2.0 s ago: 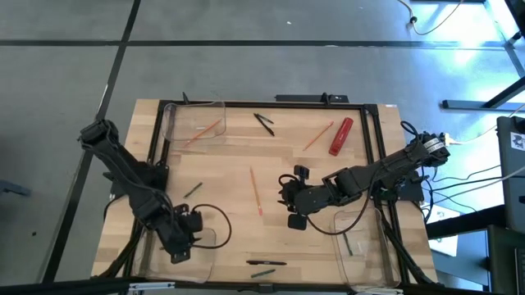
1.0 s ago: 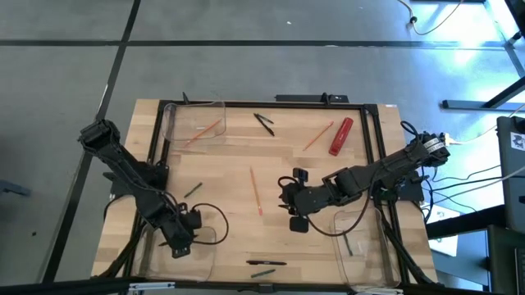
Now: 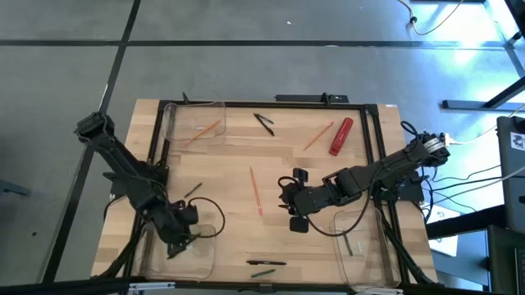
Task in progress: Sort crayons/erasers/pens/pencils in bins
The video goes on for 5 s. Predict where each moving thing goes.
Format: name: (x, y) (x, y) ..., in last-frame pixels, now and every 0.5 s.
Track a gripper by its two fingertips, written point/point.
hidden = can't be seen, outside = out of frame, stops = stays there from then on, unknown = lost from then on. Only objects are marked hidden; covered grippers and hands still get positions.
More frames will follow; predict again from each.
robot's left gripper: (190, 235)/(190, 239) (193, 200)/(195, 203) (192, 181)/(194, 184) (192, 181)/(193, 183) (191, 182)/(194, 185) (192, 184)/(195, 187) (192, 186)/(196, 190) (192, 187)/(196, 190) (191, 188)/(194, 190) (193, 189)/(194, 189) (197, 189)/(197, 189)

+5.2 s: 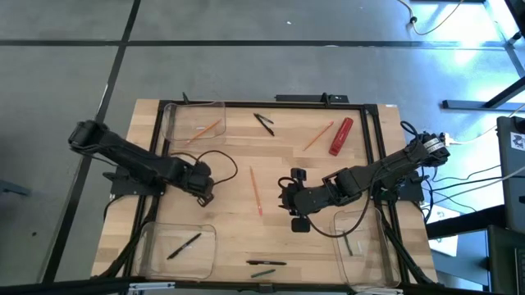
robot's left gripper: (202, 188)/(202, 188) (220, 181)/(220, 181) (223, 180)/(223, 180) stops
robot's right gripper: (279, 206)/(279, 198) (276, 199)/(275, 191) (250, 190)/(248, 183) (234, 181)/(233, 175) (231, 180)/(229, 174) (230, 178)/(228, 172) (229, 180)/(227, 173) stops

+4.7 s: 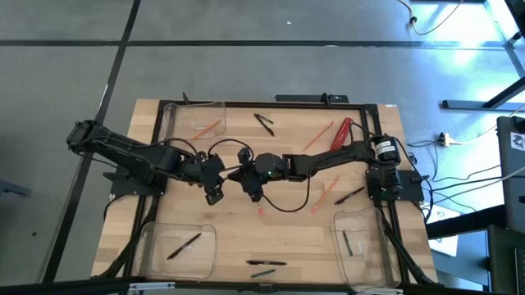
dark green crayon: (222, 180) (223, 180) (237, 180) (250, 179) (289, 199) hidden hidden hidden hidden hidden (345, 236)
robot's right gripper: (229, 179)/(228, 177) (229, 180)/(228, 177) (234, 176)/(233, 174) (252, 175)/(252, 172) (296, 197)/(297, 194) (358, 231)/(360, 229) (361, 237)/(362, 236) (360, 246)/(361, 245) (357, 245)/(360, 242) (357, 248)/(362, 244) (313, 219)/(317, 213)

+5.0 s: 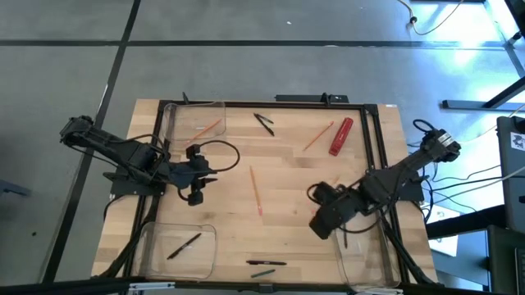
robot's right gripper: (313, 219)/(317, 213) (281, 200)/(285, 195) (275, 195)/(278, 189) (261, 194)/(264, 188) (252, 183)/(257, 178) (252, 188)/(256, 183) (252, 189)/(256, 184) (252, 191)/(256, 187) (252, 191)/(256, 187) (253, 188)/(254, 187) (247, 185)/(248, 184)

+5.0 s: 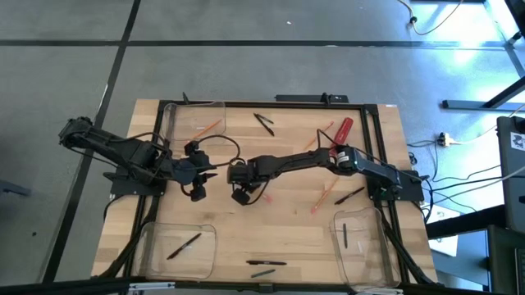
orange pencil: (251, 185) (249, 183) (247, 181) (243, 175) (237, 166) (230, 156) (222, 141) (214, 126) (207, 111) (209, 114) (210, 115)
robot's left gripper: (216, 169)/(217, 174) (216, 169)/(217, 174) (216, 169)/(217, 174) (211, 173)/(212, 178) (208, 177)/(209, 182) (206, 177)/(207, 182) (196, 165)/(199, 169) (187, 154)/(191, 157) stops
robot's right gripper: (247, 185)/(248, 184) (243, 183)/(244, 182) (242, 183)/(243, 182) (240, 182)/(241, 181) (229, 174)/(229, 173) (224, 156)/(224, 155) (211, 133)/(212, 131) (201, 112)/(201, 111) (203, 110)/(203, 109) (206, 115)/(206, 113) (207, 114)/(207, 113)

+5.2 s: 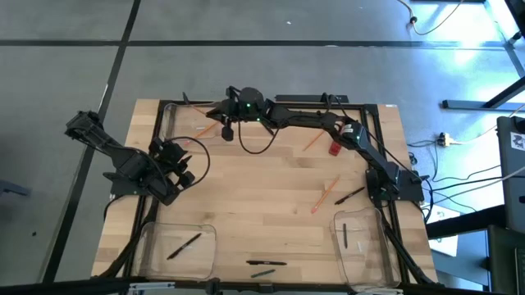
orange pencil: (210, 116) (211, 120) (214, 122) (207, 129) (204, 132) stops
robot's left gripper: (188, 152)/(191, 156) (188, 152)/(191, 156) (188, 152)/(191, 156) (188, 152)/(191, 156) (188, 153)/(191, 157) (187, 158)/(191, 162) (188, 162)/(191, 165) (191, 168)/(194, 171) (204, 168)/(206, 173) (206, 163)/(208, 167) (208, 154)/(210, 158)
robot's right gripper: (206, 115)/(206, 114) (206, 120)/(207, 118) (208, 120)/(208, 119) (208, 120)/(208, 116) (214, 122)/(215, 119) (248, 133)/(249, 129) (279, 156)/(280, 152) (289, 170)/(291, 166) (285, 165)/(286, 160) (266, 137)/(267, 134) (271, 123)/(273, 120)

